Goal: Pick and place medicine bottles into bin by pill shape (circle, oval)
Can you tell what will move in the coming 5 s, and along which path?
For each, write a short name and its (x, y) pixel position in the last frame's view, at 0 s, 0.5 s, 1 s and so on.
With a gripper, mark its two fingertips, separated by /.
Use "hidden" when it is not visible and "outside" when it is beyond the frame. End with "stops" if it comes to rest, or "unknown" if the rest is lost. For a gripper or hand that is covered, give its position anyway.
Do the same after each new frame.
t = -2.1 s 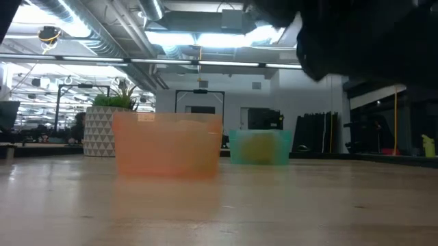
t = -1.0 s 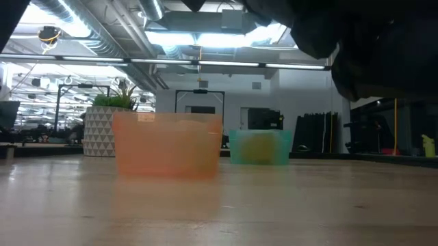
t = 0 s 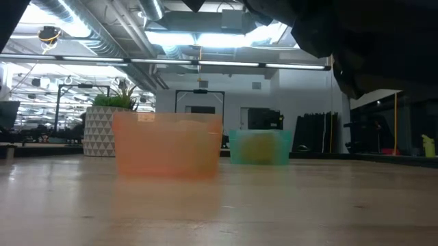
white medicine bottle: hidden hidden (175, 3) (173, 26) (169, 66) (166, 101) (162, 120) (159, 132) (157, 138) (155, 144) (155, 147)
robot's left gripper: outside outside outside (174, 15)/(171, 11) (181, 71)/(181, 69) (174, 89)/(173, 86) (171, 110)/(171, 108) (170, 118)/(170, 116) (176, 132)/(177, 131) (177, 132)/(178, 131) (191, 115)/(192, 113)

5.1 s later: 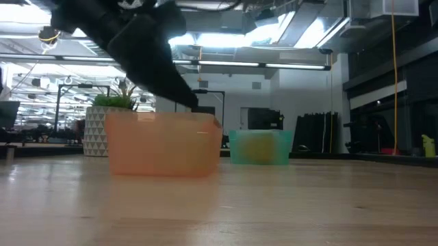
robot's left gripper: (197, 108)/(197, 105) (141, 82)/(139, 77) (85, 129)/(83, 130) (115, 126)/(114, 124) (99, 115)/(96, 112) (129, 32)/(130, 16) (128, 3)/outside outside outside (115, 15)/outside (114, 42)/(102, 28)

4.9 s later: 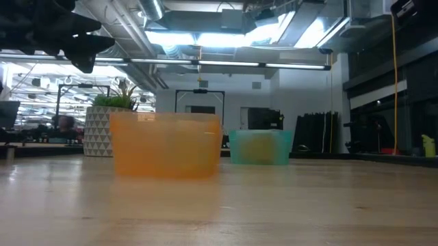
robot's right gripper: outside outside outside outside/(381, 5) (385, 12)/(369, 23) (378, 38)/(363, 46) stops

